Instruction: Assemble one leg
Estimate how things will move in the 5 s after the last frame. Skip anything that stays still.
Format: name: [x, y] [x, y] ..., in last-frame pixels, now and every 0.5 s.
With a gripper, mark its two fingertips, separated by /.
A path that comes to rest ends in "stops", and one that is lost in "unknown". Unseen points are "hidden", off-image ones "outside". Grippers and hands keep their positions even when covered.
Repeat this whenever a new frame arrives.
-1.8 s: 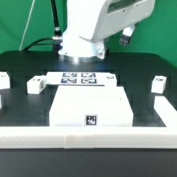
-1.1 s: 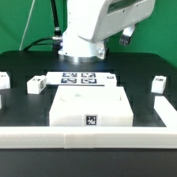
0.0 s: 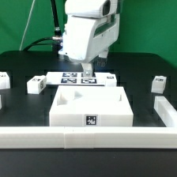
white square tabletop: [91, 105] [91, 105] [91, 105] [91, 105] [91, 105] [88, 106] [88, 106] [104, 108] [114, 110] [124, 112] [126, 112]
gripper: [90, 76]/[100, 66] [92, 82]/[94, 74] [94, 84]/[94, 76] [94, 96]/[94, 87] [94, 99]/[95, 91] [94, 96]/[94, 94] [94, 96]/[94, 95] [108, 97]/[108, 97] [124, 102]/[123, 101] [124, 103]/[123, 101] [125, 108]/[121, 97]

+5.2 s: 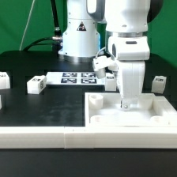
gripper: [125, 108]/[121, 97] [124, 90]/[121, 82] [122, 83]/[120, 76] [115, 82]/[131, 76] [130, 79]/[153, 76] [132, 77]/[158, 77] [142, 76]/[166, 77] [138, 76]/[162, 78] [140, 76]/[165, 77] [143, 74]/[167, 76] [146, 78]/[170, 80]

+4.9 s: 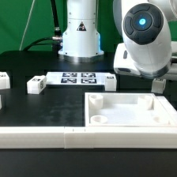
white table leg with tags: [159, 84] [159, 84] [155, 84] [152, 82] [139, 72] [127, 65] [119, 62] [118, 61] [129, 65] [134, 68] [145, 75]
gripper: [146, 78]/[170, 80] [145, 81]/[169, 84] [152, 83]/[162, 84] [152, 83]/[162, 84] [130, 62]/[141, 63] [126, 64]/[138, 64] [113, 61]/[125, 61] [111, 58]/[124, 57] [120, 62]/[133, 61] [124, 63]/[138, 62] [138, 73]/[152, 71]

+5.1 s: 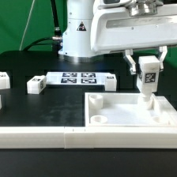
white table leg with tags: [148, 77] [152, 79] [159, 86] [161, 95] [162, 99] [162, 101] [162, 101] stops
gripper: [141, 73]/[155, 71] [140, 73]/[155, 72] [151, 81]/[166, 79] [152, 89]/[168, 87] [152, 94]/[168, 92] [152, 97]/[168, 96] [143, 99]/[175, 96] [143, 94]/[175, 91] [144, 92]/outside [141, 91]/[175, 86] [146, 92]/[174, 88]

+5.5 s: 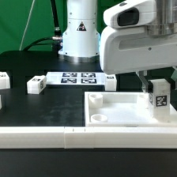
white table leg with tags: [160, 101] [160, 102] [161, 102] [163, 103] [164, 103] [164, 103] [163, 103] [163, 103] [162, 104] [162, 104] [163, 105]
gripper: [152, 91]/[168, 89] [152, 91]/[168, 93] [155, 90]/[164, 95] [153, 87]/[172, 98] [148, 89]/outside [147, 93]/outside [154, 93]/[175, 93] [155, 93]/[173, 94] [154, 93]/[169, 96] [158, 92]/[165, 98] [155, 89]/[170, 102]

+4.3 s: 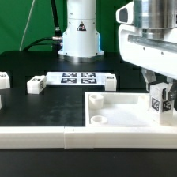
gripper: [156, 92]/[167, 98] [157, 90]/[168, 101] [150, 90]/[175, 102] [146, 92]/outside [148, 96]/outside [157, 95]/[174, 94] [155, 96]/[172, 96] [155, 95]/[171, 98] [160, 94]/[168, 100] [157, 93]/[173, 102] [151, 93]/outside

